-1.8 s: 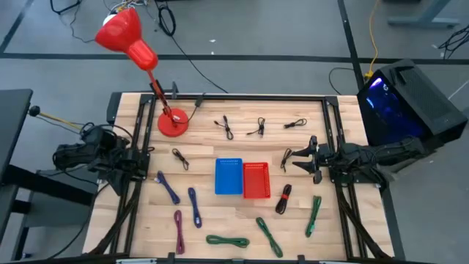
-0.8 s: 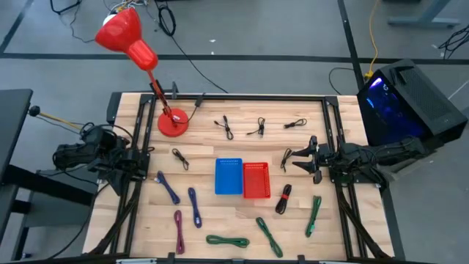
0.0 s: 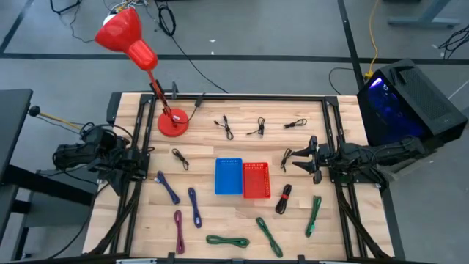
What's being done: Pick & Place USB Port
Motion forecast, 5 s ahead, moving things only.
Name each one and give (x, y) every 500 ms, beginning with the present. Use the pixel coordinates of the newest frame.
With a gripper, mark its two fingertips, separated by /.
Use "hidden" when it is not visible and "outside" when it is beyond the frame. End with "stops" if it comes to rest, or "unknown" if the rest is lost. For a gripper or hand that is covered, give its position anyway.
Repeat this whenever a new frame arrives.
robot's left gripper: (121, 196)/(121, 195) (125, 194)/(124, 194) (127, 192)/(126, 192) (164, 140)/(163, 141) (180, 123)/(180, 124) (194, 150)/(194, 151) (187, 153)/(187, 160) (184, 159)/(183, 167) (184, 159)/(183, 164) (188, 160)/(188, 161) (239, 146)/(239, 147)
robot's right gripper: (292, 163)/(291, 154) (292, 163)/(291, 154) (292, 163)/(291, 154) (292, 163)/(291, 154) (299, 145)/(299, 137) (304, 143)/(304, 135) (299, 150)/(298, 142) (299, 150)/(298, 142) (299, 150)/(298, 142) (299, 150)/(298, 142) (307, 136)/(308, 127)

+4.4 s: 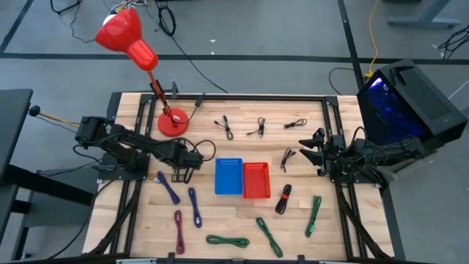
robot's left gripper: (183, 162)/(183, 162) (230, 152)/(230, 152) (252, 126)/(252, 127) (253, 128)/(253, 129) (252, 125)/(252, 126) (251, 122)/(251, 122) (250, 117)/(250, 117) (251, 121)/(251, 122) (251, 123)/(251, 123) (251, 123)/(251, 124) (249, 118)/(249, 125)
robot's right gripper: (299, 150)/(298, 142) (304, 139)/(304, 131) (281, 128)/(284, 118) (256, 123)/(259, 112) (253, 126)/(256, 116) (253, 127)/(256, 117) (254, 127)/(257, 117) (255, 128)/(257, 117) (248, 130)/(250, 120) (249, 124)/(249, 123) (253, 120)/(253, 120)

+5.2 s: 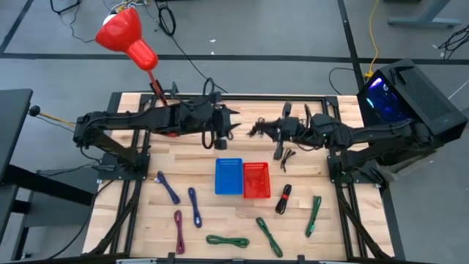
black USB cable: (255, 128) (256, 148) (257, 167) (258, 183) (259, 185) (258, 186) (257, 185) (255, 181) stops
robot's left gripper: (238, 112)/(239, 121) (220, 109)/(222, 118) (217, 109)/(219, 117) (214, 109)/(216, 118) (214, 109)/(216, 118) (214, 111)/(216, 119) (214, 111)/(215, 120) (214, 111)/(215, 120) (212, 112)/(214, 121) (210, 113)/(211, 122) (211, 116)/(212, 124)
robot's right gripper: (255, 128)/(255, 127) (260, 166)/(260, 166) (260, 171)/(260, 171) (255, 177)/(255, 177) (256, 178)/(256, 178) (254, 180)/(254, 180) (254, 177)/(255, 175) (252, 180)/(254, 172) (254, 147)/(258, 139) (281, 121)/(285, 114) (289, 130)/(291, 120)

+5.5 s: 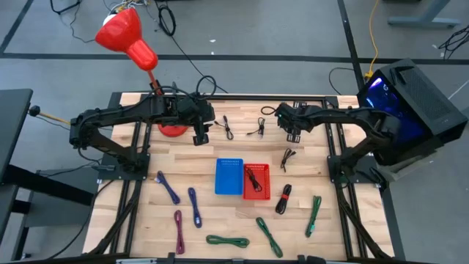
black USB cable: hidden hidden hidden hidden (266, 149) (259, 170) (255, 184) (254, 185) (253, 188) stops
robot's right gripper: (292, 127)/(294, 118) (292, 129)/(293, 120) (292, 126)/(293, 125) (294, 125)/(294, 124) (273, 137)/(273, 137) (257, 173)/(257, 173) (254, 183)/(254, 182) (254, 185)/(254, 184) (253, 186)/(253, 186) (253, 187)/(254, 181) (253, 167)/(256, 160)

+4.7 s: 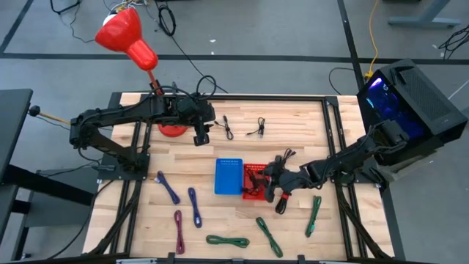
black USB cable: (226, 128) (226, 128) (226, 128) (226, 128) (226, 128) (226, 128) (226, 128) (226, 127) (226, 127) (229, 131) (235, 159)
robot's left gripper: (211, 117)/(213, 125) (213, 117)/(215, 125) (215, 125)/(220, 129) (220, 127)/(225, 129) (225, 129)/(231, 130) (224, 128)/(229, 129) (224, 130)/(230, 131) (227, 129)/(228, 129) (228, 127)/(229, 127) (227, 139)/(228, 140) (233, 168)/(234, 169)
robot's right gripper: (254, 178)/(256, 172) (253, 155)/(257, 148) (258, 146)/(261, 139) (258, 146)/(261, 139) (257, 150)/(259, 143) (257, 150)/(259, 143) (257, 150)/(259, 143) (257, 150)/(259, 143) (260, 148)/(263, 141) (267, 141)/(271, 134) (266, 138)/(270, 132)

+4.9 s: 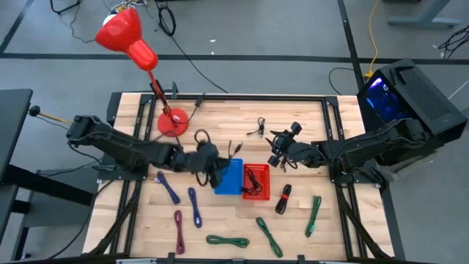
black USB cable: (231, 156) (251, 172) (256, 177) (257, 177) (257, 180) stops
robot's left gripper: (230, 162)/(230, 163) (249, 180)/(250, 181) (255, 180)/(255, 181) (257, 181)/(258, 181) (256, 180)/(258, 183) (260, 175)/(262, 179) (258, 153)/(258, 158) (241, 138)/(241, 143) (231, 136)/(232, 142) stops
robot's right gripper: (266, 138)/(270, 132) (265, 138)/(270, 132) (265, 138)/(270, 132) (265, 138)/(269, 132) (265, 138)/(269, 132) (264, 140)/(268, 133) (265, 130)/(270, 124) (265, 119)/(269, 113) (259, 133)/(262, 128) stops

